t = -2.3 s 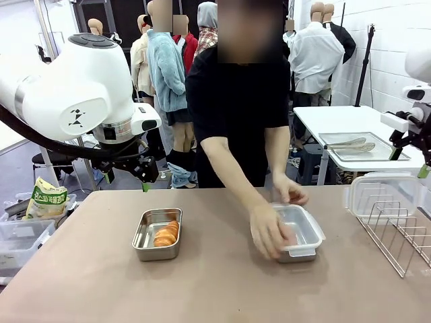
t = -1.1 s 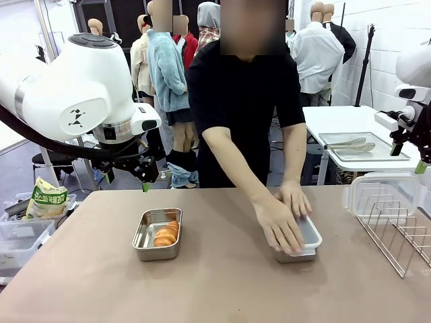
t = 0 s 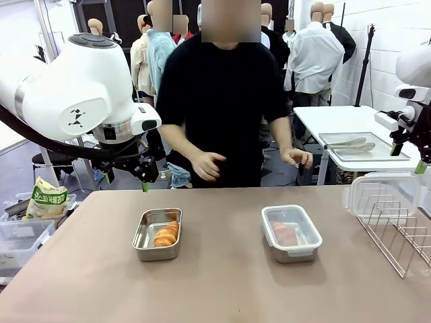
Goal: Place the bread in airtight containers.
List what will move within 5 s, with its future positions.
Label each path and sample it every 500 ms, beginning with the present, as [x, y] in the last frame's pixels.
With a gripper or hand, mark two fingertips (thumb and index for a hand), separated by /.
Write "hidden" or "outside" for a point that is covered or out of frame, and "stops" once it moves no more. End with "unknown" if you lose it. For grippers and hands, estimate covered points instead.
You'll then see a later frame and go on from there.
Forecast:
clear plastic lid with white rim: [385, 196] [385, 196] [385, 196] [385, 196] [385, 196] [385, 196] [385, 196] [385, 196] [385, 195] [389, 187] [378, 161]
hand on the left: [226, 159]/[220, 171] [198, 173]/[192, 181] [190, 179]/[186, 185] [183, 186]/[179, 190] stops
hand on the right: [293, 164]/[304, 162] [277, 170]/[285, 171] [270, 175]/[276, 178] [262, 181]/[267, 184] [259, 182]/[263, 185] stops
robot's right gripper: [394, 157]/[416, 174] [394, 157]/[416, 174] [394, 157]/[416, 174] [393, 155]/[413, 172] [375, 162]/[393, 177] [375, 172]/[392, 186] [371, 183]/[388, 196] [375, 189]/[386, 196] [380, 193]/[381, 194] [384, 186]/[386, 187] [394, 161]/[396, 162]

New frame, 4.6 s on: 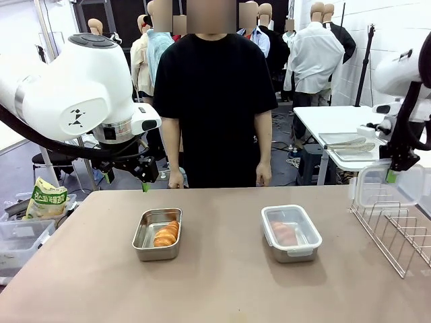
clear plastic lid with white rim: [390, 185] [375, 155] [360, 126] [302, 95] [273, 111] [274, 106] stops
hand on the left: [182, 187]/[178, 191] [182, 187]/[178, 191] [182, 187]/[178, 191] [182, 187]/[178, 191] [182, 187]/[178, 191] [182, 187]/[178, 191] [186, 184]/[183, 189] [203, 167]/[203, 176] [252, 111]/[255, 131] [266, 98]/[264, 117] [266, 98]/[263, 116]
hand on the right: [258, 183]/[263, 186] [258, 183]/[263, 186] [258, 183]/[263, 186] [257, 183]/[263, 186] [257, 183]/[262, 186] [257, 183]/[262, 186] [258, 181]/[263, 184] [263, 172]/[267, 175] [283, 114]/[284, 124] [287, 100]/[285, 112] [287, 100]/[285, 112]
robot's right gripper: [387, 181]/[389, 182] [393, 158]/[395, 159] [366, 122]/[368, 123] [304, 88]/[306, 90] [277, 106]/[278, 108] [278, 101]/[280, 102] stops

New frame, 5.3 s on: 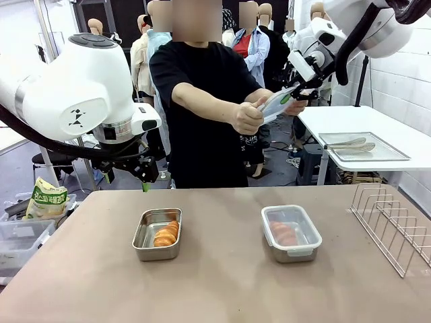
clear plastic lid with white rim: [275, 106] [275, 106] [276, 105] [278, 105] [279, 105] [279, 105] [278, 105] [278, 105] [252, 131] [209, 175] [166, 218]
hand on the left: [267, 98]/[263, 116] [266, 98]/[263, 116] [266, 97]/[263, 115] [266, 98]/[263, 116] [266, 99]/[262, 117] [265, 99]/[262, 117] [264, 99]/[261, 117] [264, 99]/[261, 117] [239, 122]/[235, 137] [200, 159]/[193, 169] [160, 197]/[151, 202]
hand on the right: [287, 100]/[285, 112] [287, 100]/[285, 112] [287, 99]/[285, 111] [288, 98]/[284, 111] [289, 96]/[283, 111] [289, 96]/[283, 111] [289, 96]/[282, 111] [288, 96]/[282, 111] [260, 127]/[254, 142] [213, 178]/[208, 194] [166, 229]/[163, 246]
robot's right gripper: [279, 101]/[280, 102] [279, 101]/[280, 102] [278, 100]/[280, 103] [277, 94]/[286, 107] [276, 87]/[293, 110] stops

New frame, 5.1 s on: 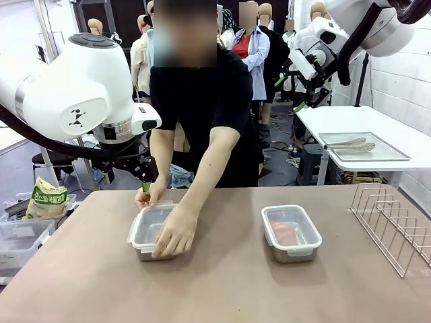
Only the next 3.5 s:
hand on the left: [152, 205]/[142, 209] [146, 217]/[131, 230] [143, 220]/[132, 232] [151, 207]/[147, 219] [162, 185]/[167, 198] [173, 161]/[184, 171] [174, 186]/[170, 190] [185, 186]/[179, 190]
hand on the right: [156, 240]/[154, 256] [171, 225]/[179, 241] [175, 221]/[184, 241] [158, 230]/[166, 249] [159, 220]/[165, 236] [232, 150]/[234, 159] [251, 174]/[253, 177] [251, 181]/[255, 186]

